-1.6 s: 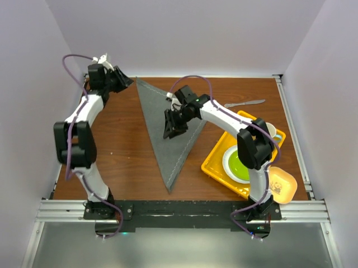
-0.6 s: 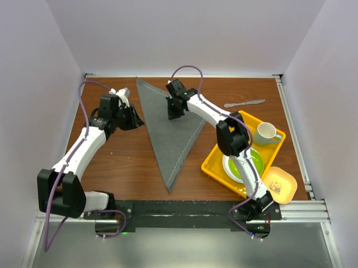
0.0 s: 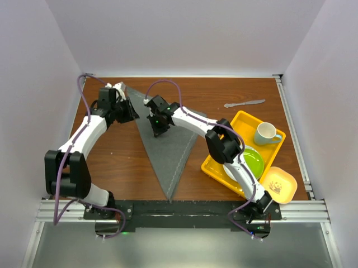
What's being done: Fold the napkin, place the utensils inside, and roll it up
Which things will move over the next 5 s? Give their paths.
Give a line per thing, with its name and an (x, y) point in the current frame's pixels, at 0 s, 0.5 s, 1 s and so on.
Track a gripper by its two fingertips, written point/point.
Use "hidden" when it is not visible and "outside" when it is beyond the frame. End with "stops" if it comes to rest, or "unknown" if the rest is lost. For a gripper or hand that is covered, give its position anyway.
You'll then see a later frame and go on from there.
grey cloth napkin: (168, 134) (167, 137) (165, 140) (163, 141) (162, 138) (155, 135) stops
robot's left gripper: (135, 118)/(139, 117) (143, 110)/(144, 110) (138, 115)/(139, 115) (131, 126)/(131, 126) (120, 131)/(120, 130) (112, 123)/(113, 122) (139, 122)/(142, 121) (149, 126)/(152, 125) (144, 129)/(148, 128) (142, 125)/(147, 124) (136, 122)/(140, 122)
robot's right gripper: (155, 136)/(155, 136) (164, 128)/(164, 128) (176, 133)/(176, 133) (178, 133)/(178, 133) (174, 124)/(174, 124) (165, 114)/(168, 114) (187, 99)/(201, 102) (216, 93)/(230, 100) (235, 96)/(244, 102) (236, 102)/(241, 107) (239, 105)/(239, 105)

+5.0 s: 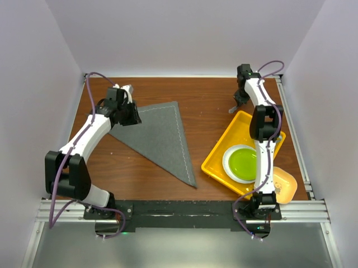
silver table knife: (246, 100) (224, 100) (201, 99) (178, 119) (161, 132) stops
robot's left gripper: (137, 122)/(141, 122) (135, 126)/(140, 125) (138, 126)/(142, 125) (114, 116)/(120, 113) (116, 125)/(123, 123) stops
robot's right gripper: (239, 105)/(239, 105) (229, 103)/(229, 103) (205, 102)/(205, 102) (165, 124)/(165, 124) (162, 138)/(166, 133) (163, 139)/(166, 134) (164, 138)/(166, 134) (165, 136)/(166, 135) (165, 136)/(167, 133) (165, 134)/(167, 131) (165, 137)/(167, 134)

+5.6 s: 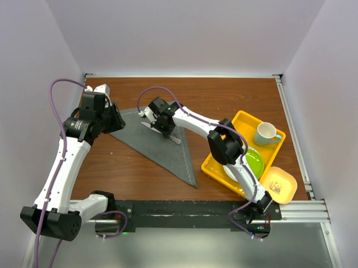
robot's right gripper: (167, 135)/(167, 134) (167, 132)/(168, 132) (165, 132)/(166, 131) (167, 138)/(170, 134) (161, 129)/(164, 126) (162, 135)/(164, 132) (163, 134)/(164, 133) (162, 128)/(163, 127) (154, 134)/(157, 130) (168, 130)/(170, 128) (166, 133)/(168, 131)

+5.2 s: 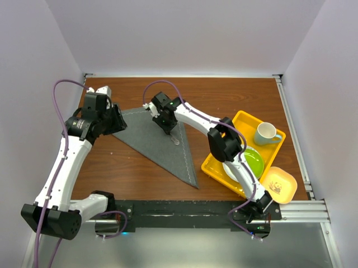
silver table knife: (164, 127) (164, 129) (166, 129) (161, 128) (144, 139) (141, 143) stops
robot's left gripper: (118, 127)/(126, 125) (124, 139)/(130, 136) (124, 136)/(128, 133) (121, 135)/(125, 133) (115, 131)/(119, 128) (110, 130)/(114, 127) (108, 131)/(113, 128) (106, 131)/(111, 128) (93, 131)/(98, 126) (85, 120)/(89, 115) (90, 117)/(92, 116)
robot's right gripper: (167, 133)/(168, 131) (167, 132)/(168, 131) (169, 132)/(169, 131) (166, 130)/(167, 129) (147, 140)/(148, 139) (144, 147)/(145, 146) (143, 147)/(143, 146) (142, 147)/(142, 147) (147, 141)/(154, 136) (168, 149)/(175, 145) (172, 143)/(180, 139)

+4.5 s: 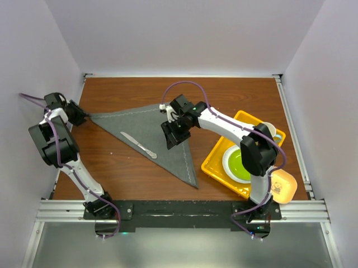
grey cloth napkin: (156, 136) (156, 136) (158, 137) (161, 139) (162, 140) (162, 140) (162, 140) (162, 140) (162, 140) (157, 138) (155, 138)
robot's left gripper: (86, 119)/(89, 115) (91, 117)/(91, 116) (109, 106)/(109, 106) (141, 134)/(141, 134) (146, 141)/(146, 141) (142, 146)/(148, 144) (145, 138)/(147, 137) (153, 128)/(153, 128) (150, 117)/(150, 117) (146, 120)/(146, 120) (149, 117)/(155, 116)
robot's right gripper: (169, 148)/(176, 144) (172, 142)/(179, 139) (177, 139)/(186, 136) (182, 139)/(191, 136) (182, 140)/(190, 138) (181, 141)/(189, 139) (180, 142)/(187, 140) (179, 149)/(179, 149) (178, 150)/(178, 150) (171, 150)/(171, 150) (182, 139)/(186, 139)

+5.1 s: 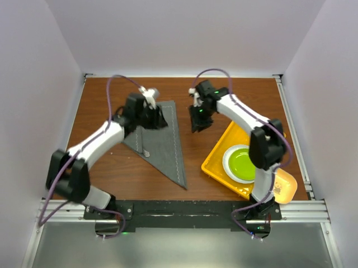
grey cloth napkin: (155, 138) (155, 138) (155, 138) (155, 138) (152, 132) (151, 130) stops
robot's left gripper: (160, 125)/(167, 125) (181, 178)/(186, 185) (181, 184)/(185, 191) (183, 185)/(183, 185) (169, 149)/(169, 149) (141, 136)/(141, 136) (131, 130)/(131, 130) (122, 130)/(122, 130) (123, 129)/(123, 129) (123, 127)/(123, 127) (110, 131)/(122, 125)
robot's right gripper: (192, 132)/(197, 132) (210, 115)/(220, 115) (210, 121)/(222, 121) (208, 123)/(220, 123) (206, 125)/(218, 125) (204, 125)/(216, 125) (201, 128)/(212, 128) (191, 131)/(201, 130) (166, 118)/(174, 120) (156, 114)/(164, 115) (160, 121)/(168, 121)

